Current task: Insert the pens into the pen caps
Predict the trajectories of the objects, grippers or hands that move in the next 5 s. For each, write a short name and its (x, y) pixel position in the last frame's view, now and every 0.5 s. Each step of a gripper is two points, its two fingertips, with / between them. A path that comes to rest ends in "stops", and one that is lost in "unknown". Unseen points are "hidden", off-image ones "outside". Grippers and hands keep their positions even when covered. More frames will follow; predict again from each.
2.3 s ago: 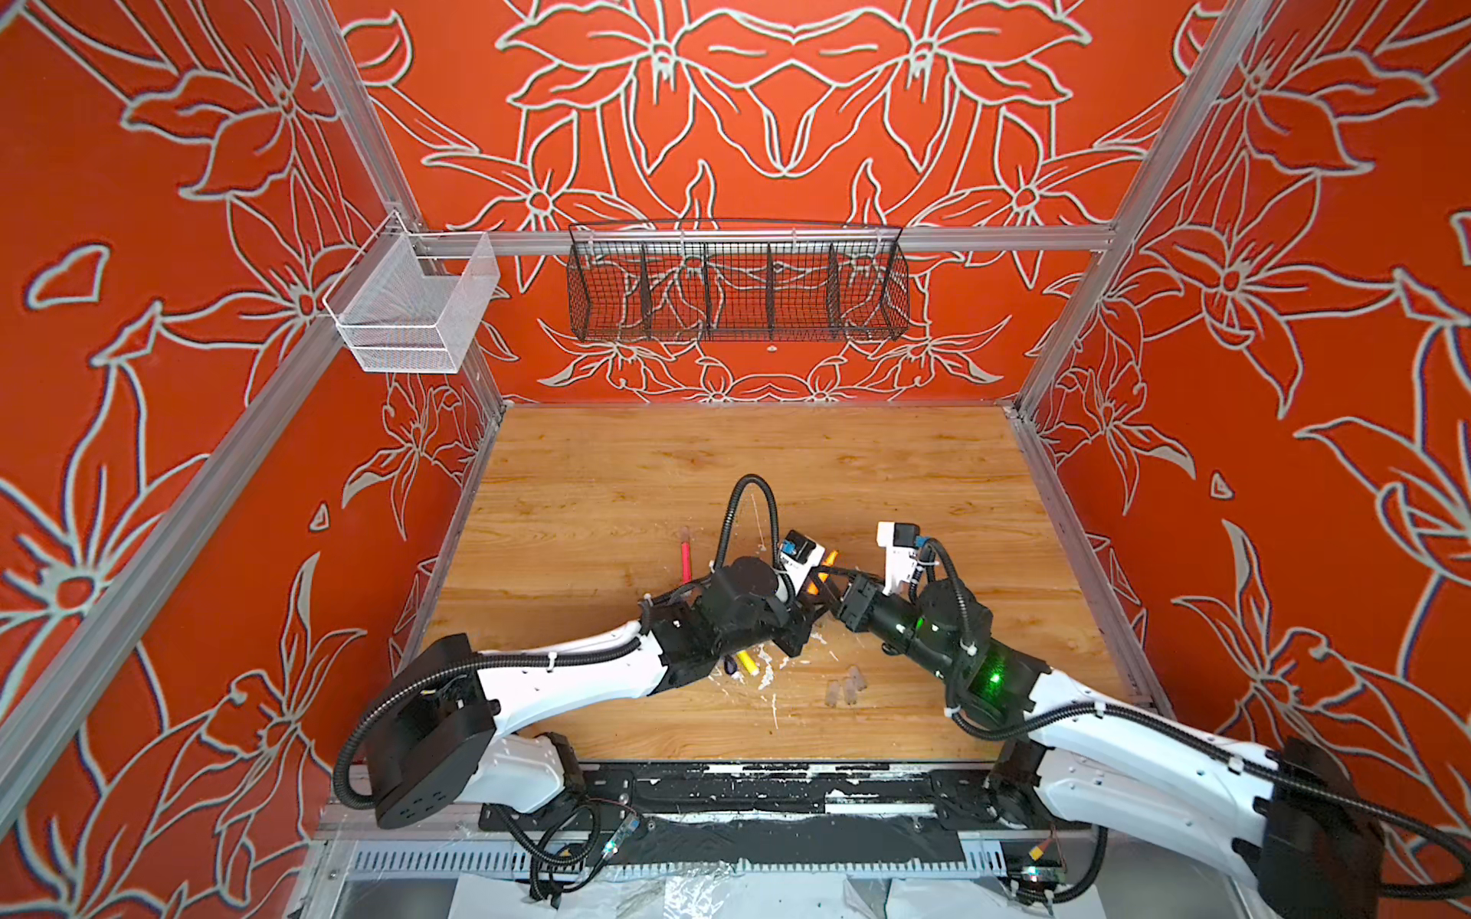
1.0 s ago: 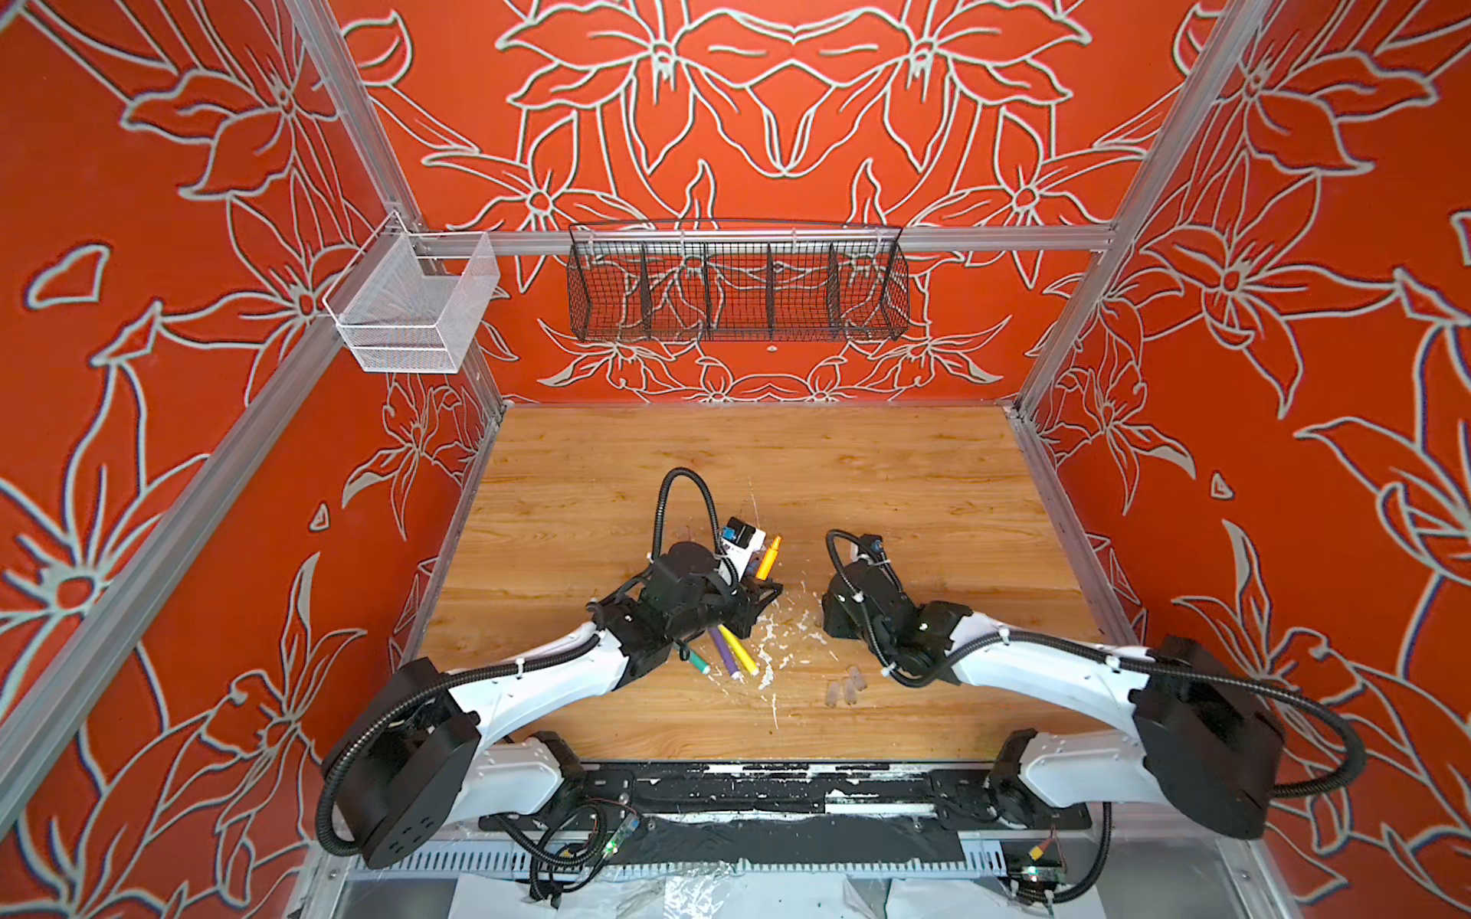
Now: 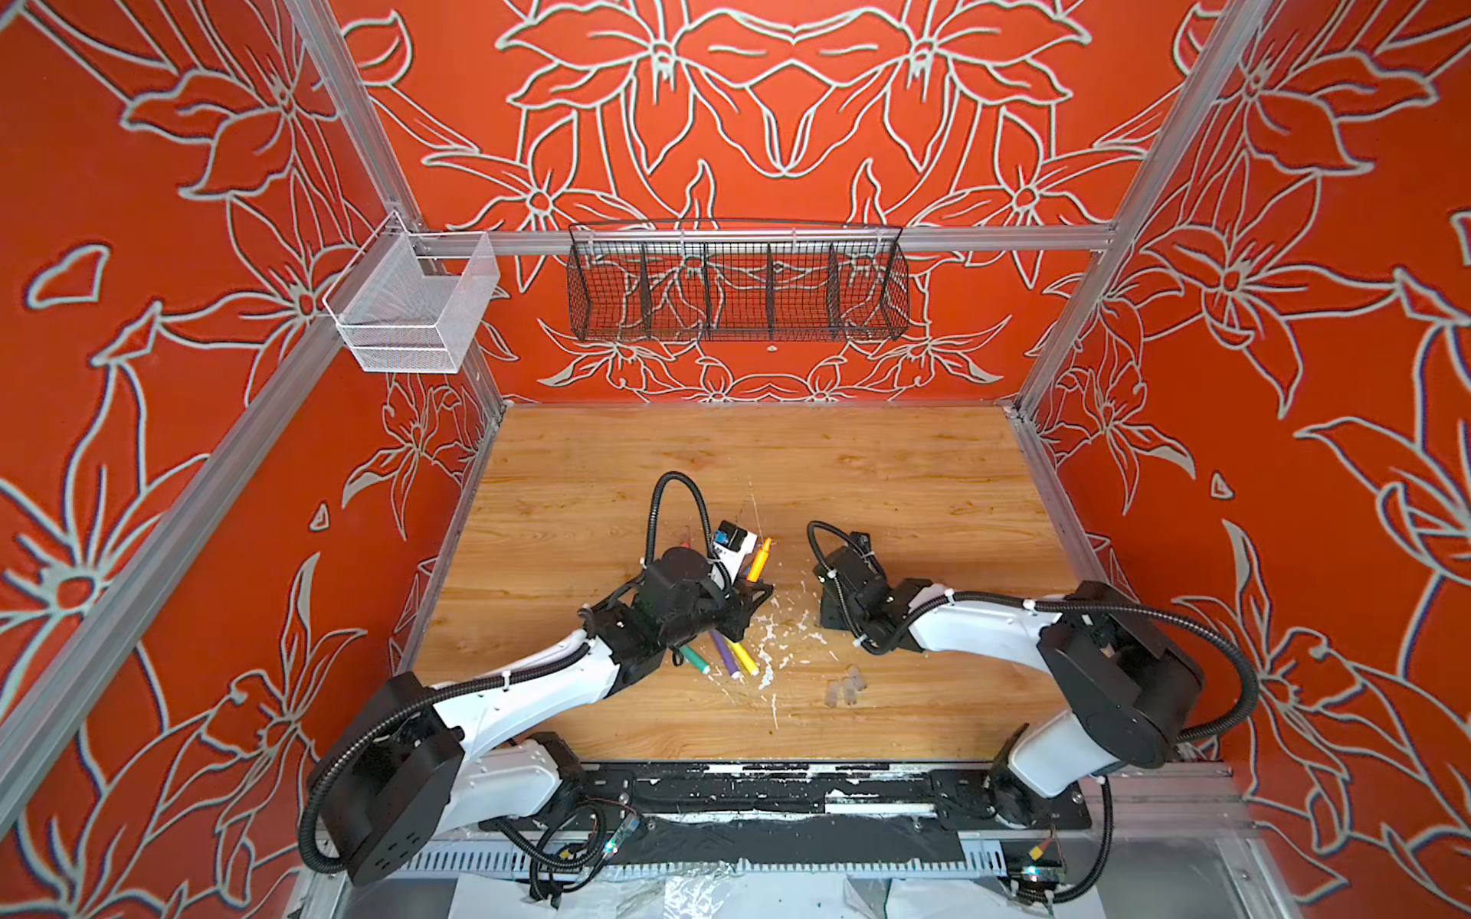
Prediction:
orange pen: (754, 572) (754, 572) (754, 572) (754, 572) (774, 588) (786, 596) stops
clear pen cap: hidden hidden hidden hidden (873, 547) (851, 544) (831, 544) stops
left gripper: (749, 584)/(772, 590) (749, 584)/(772, 590) (749, 584)/(772, 590) (749, 584)/(772, 590) (767, 600)/(792, 607) (779, 608)/(805, 615) (784, 608)/(811, 616) stops
right gripper: (827, 607)/(825, 627) (829, 614)/(828, 628) (831, 619)/(831, 628) (837, 611)/(837, 620) (860, 559)/(861, 568) (847, 535)/(849, 544) (827, 535)/(829, 544) stops

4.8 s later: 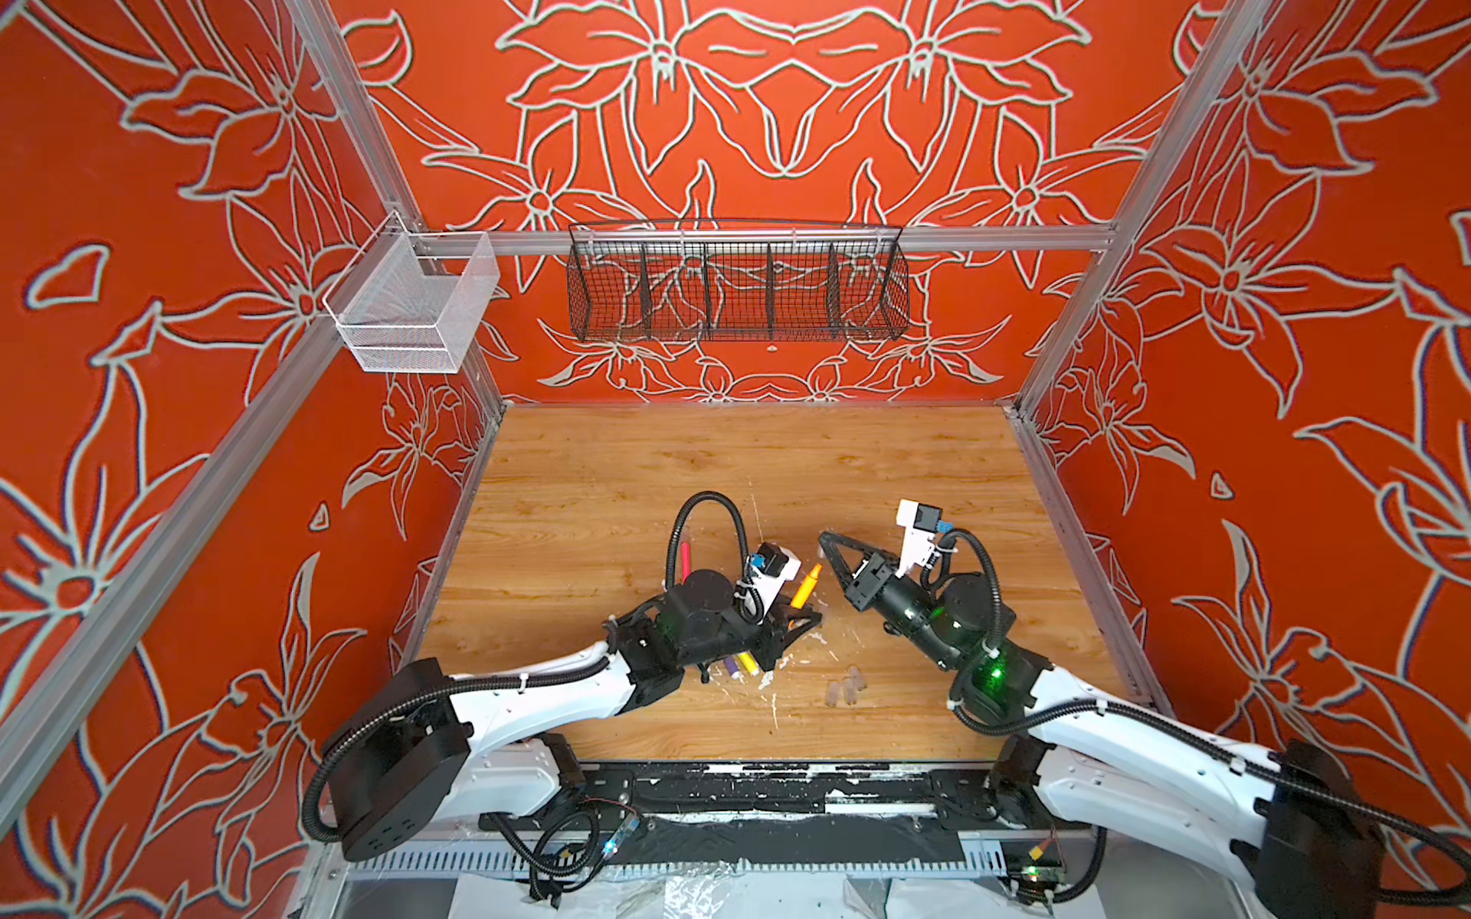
orange pen: (798, 597) (796, 595) (795, 592) (795, 590) (795, 588) (795, 588) (789, 587) (780, 594) (775, 600) stops
clear pen cap: (825, 545) (825, 546) (824, 546) (819, 542) (816, 540) (816, 540) (814, 543) (796, 550) (787, 560) stops
right gripper: (821, 535)/(823, 545) (821, 537)/(823, 546) (819, 536)/(821, 545) (816, 531)/(817, 541) (814, 528)/(814, 538) (814, 529)/(814, 538) (811, 532)/(811, 541) (794, 541)/(796, 551) (785, 553)/(787, 562) (784, 564)/(780, 571) (790, 552)/(782, 560)

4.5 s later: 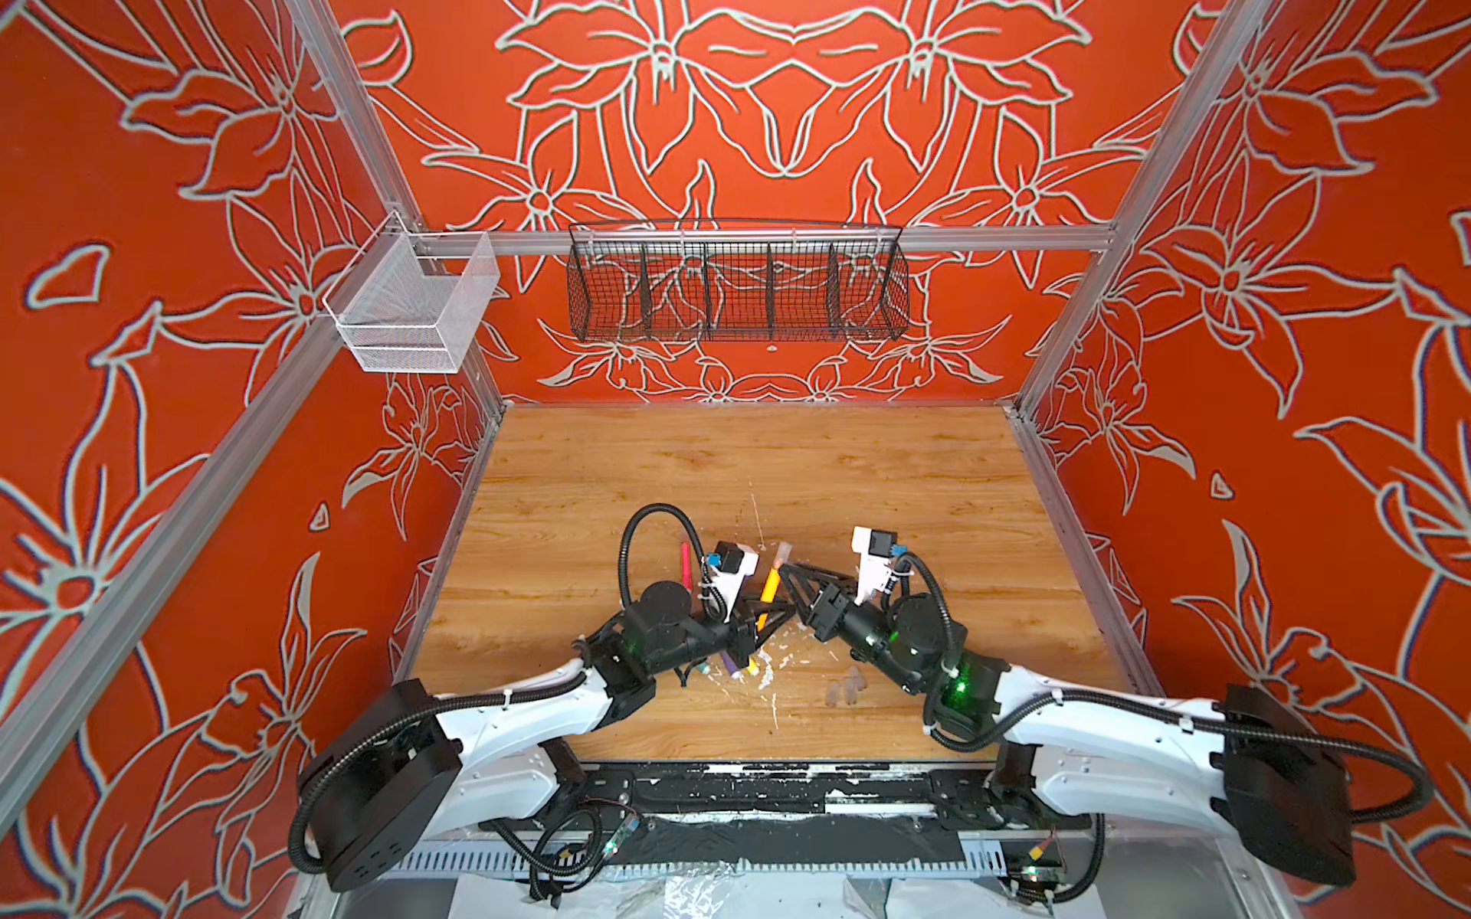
orange pen: (768, 595) (771, 602) (772, 607) (772, 605) (773, 596) (775, 579) (729, 508) (680, 538) hidden hidden hidden
clear pen cap: (781, 556) (789, 566) (793, 572) (792, 570) (792, 562) (797, 548) (738, 471) (683, 505) hidden hidden hidden
left gripper: (765, 604)/(793, 611) (768, 611)/(796, 618) (770, 616)/(798, 623) (770, 614)/(797, 620) (771, 604)/(796, 609) (773, 587)/(798, 593) (724, 519)/(754, 519) (676, 556)/(696, 563) (667, 574)/(687, 577) stops
right gripper: (784, 565)/(779, 572) (791, 551)/(782, 559) (791, 543)/(782, 552) (784, 542)/(779, 551) (787, 532)/(782, 541) (795, 518)/(790, 528) (821, 549)/(793, 554) (919, 547)/(908, 556) (910, 549)/(901, 561) (963, 556)/(949, 570) (955, 554)/(943, 570)

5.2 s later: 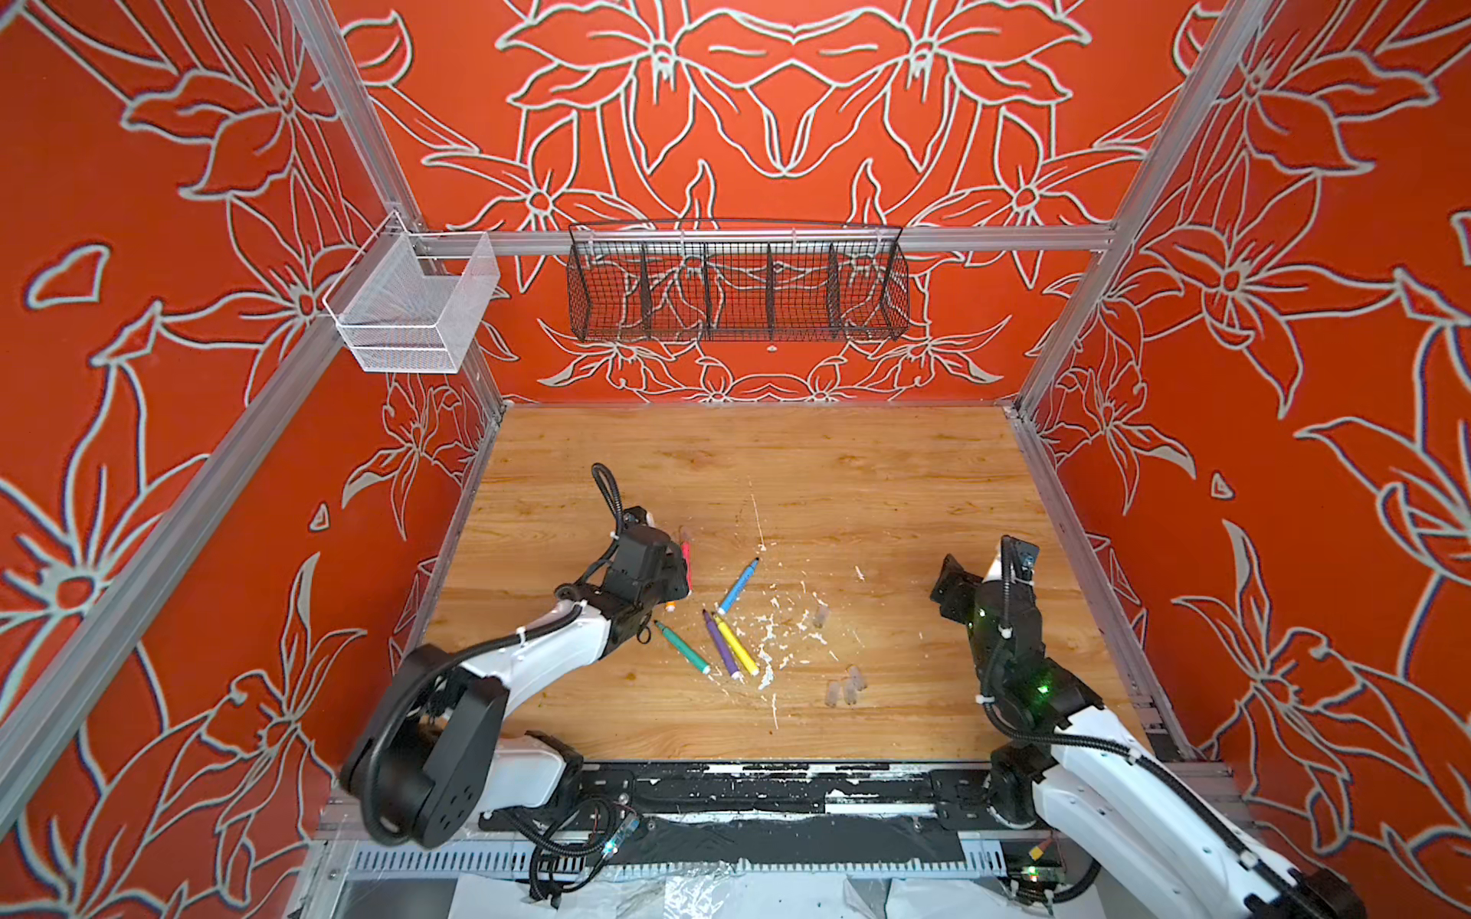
blue pen: (738, 584) (738, 584) hidden hidden hidden (744, 584) (748, 585) (765, 594) (776, 602) stops
left gripper: (657, 570)/(685, 572) (729, 574)/(752, 584) (726, 588)/(747, 597) (728, 588)/(748, 600) (732, 588)/(749, 598) (734, 590)/(750, 597) (737, 597)/(753, 604) (752, 605)/(768, 612) (764, 608)/(780, 616) stops
right gripper: (952, 554)/(940, 570) (949, 556)/(938, 572) (945, 561)/(933, 577) (945, 561)/(933, 577) (945, 561)/(933, 577) (934, 561)/(919, 574) (904, 564)/(877, 566) (842, 570)/(811, 573) (798, 577)/(781, 586) stops

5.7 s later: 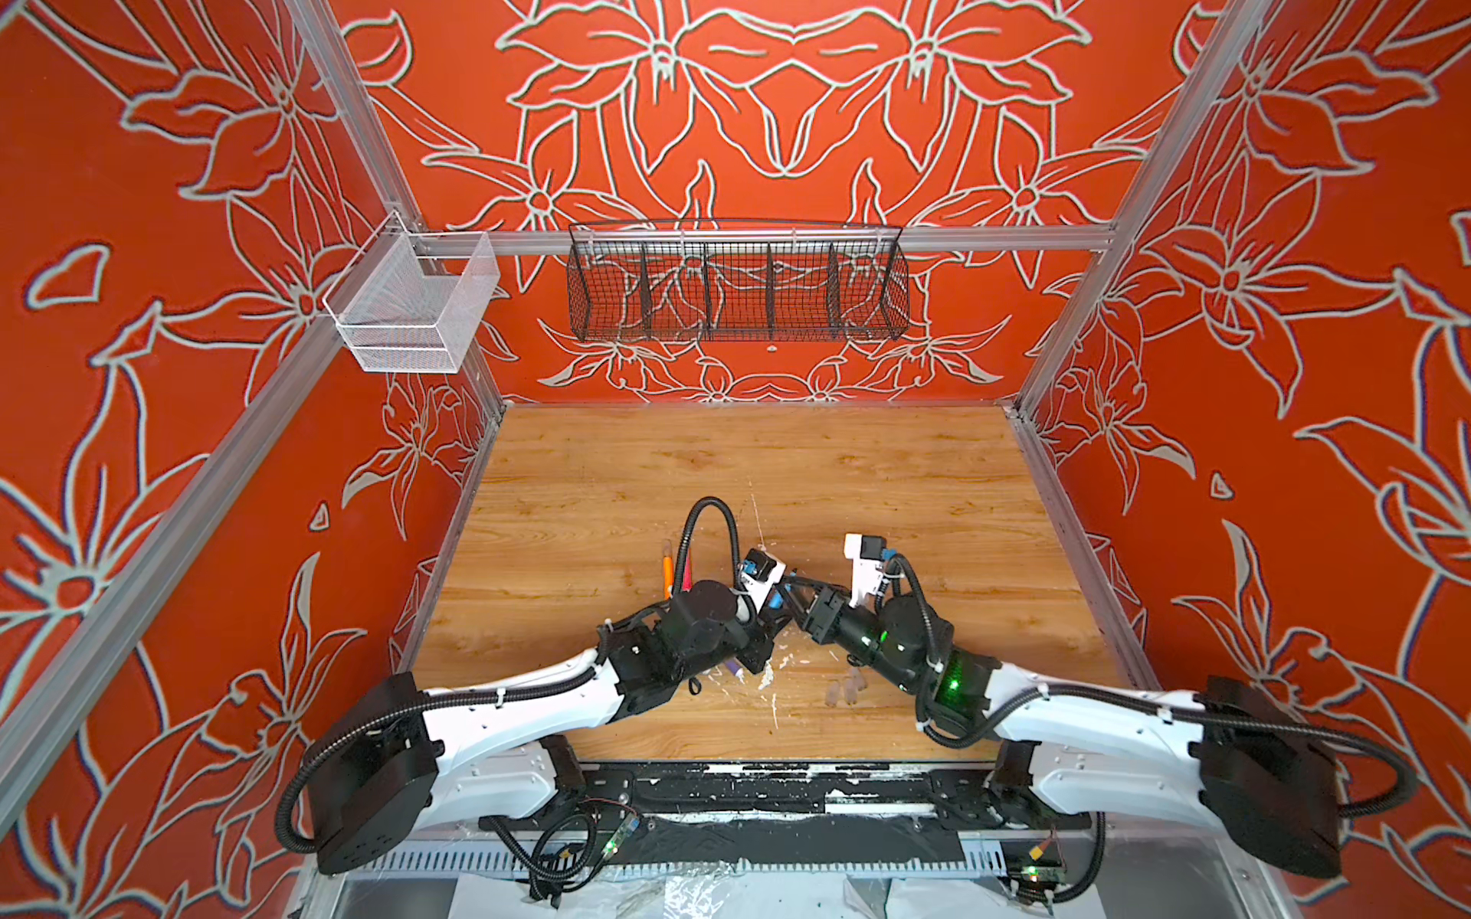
blue pen: (772, 607) (733, 586) (721, 586) (717, 588) (717, 588) (717, 588) (717, 588) (725, 593) (741, 603) (755, 605) (768, 603)
left gripper: (765, 611)/(786, 618) (726, 595)/(752, 600) (714, 596)/(742, 598) (710, 600)/(738, 602) (710, 600)/(738, 602) (710, 600)/(738, 602) (710, 600)/(738, 602) (718, 605)/(746, 608) (734, 614)/(762, 618) (749, 617)/(777, 621) (763, 615)/(792, 620)
right gripper: (791, 577)/(781, 586) (837, 595)/(821, 595) (831, 587)/(822, 612) (829, 597)/(823, 623) (809, 603)/(806, 627) (810, 608)/(806, 624) (809, 611)/(804, 621) (812, 602)/(808, 611) (823, 584)/(820, 593) (822, 566)/(819, 576) (812, 549)/(810, 558)

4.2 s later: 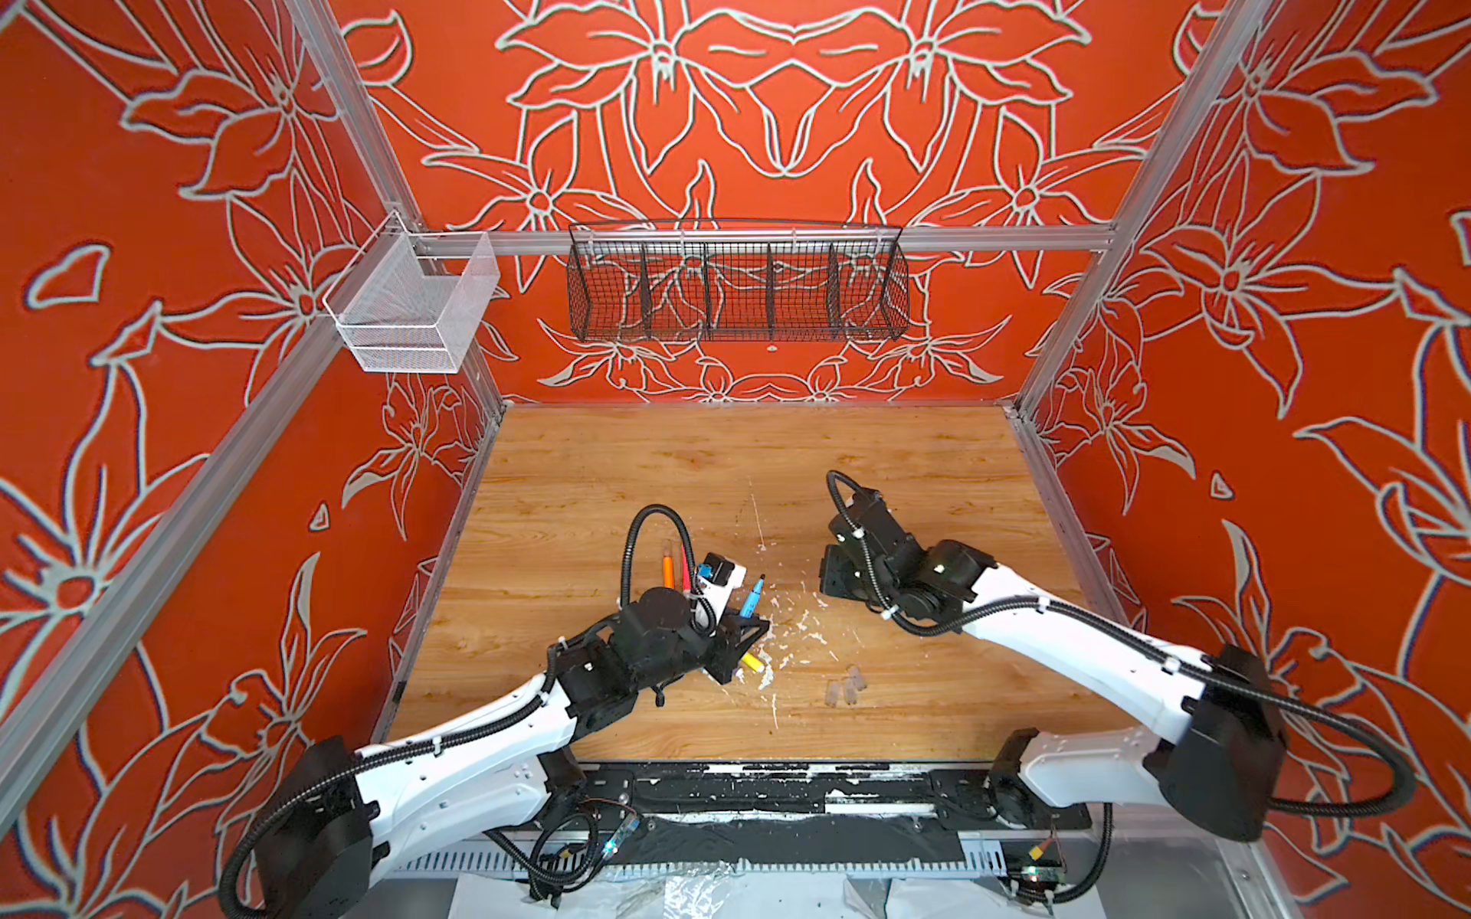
blue pen: (747, 607) (760, 605) (774, 603) (778, 603) (777, 605) (771, 612) (768, 615) stops
clear pen cap: hidden hidden (804, 545) (801, 548) (794, 555) (784, 567) (778, 577) (775, 579) (773, 579) (775, 577) (784, 586)
left gripper: (740, 618)/(768, 623) (754, 616)/(783, 621) (769, 614)/(798, 619) (774, 614)/(803, 619) (772, 617)/(802, 620) (769, 622)/(798, 624) (766, 624)/(796, 629) (764, 626)/(793, 631) (762, 628)/(790, 633) (761, 627)/(791, 634) (768, 636)/(800, 641)
right gripper: (827, 577)/(825, 586) (818, 559)/(816, 569) (808, 542)/(806, 551) (801, 539)/(798, 548) (794, 546)/(792, 555) (784, 558)/(781, 567) (778, 566)/(776, 575) (773, 576)/(769, 585) (768, 586)/(762, 596) (791, 590)/(763, 600) (809, 574)/(784, 584)

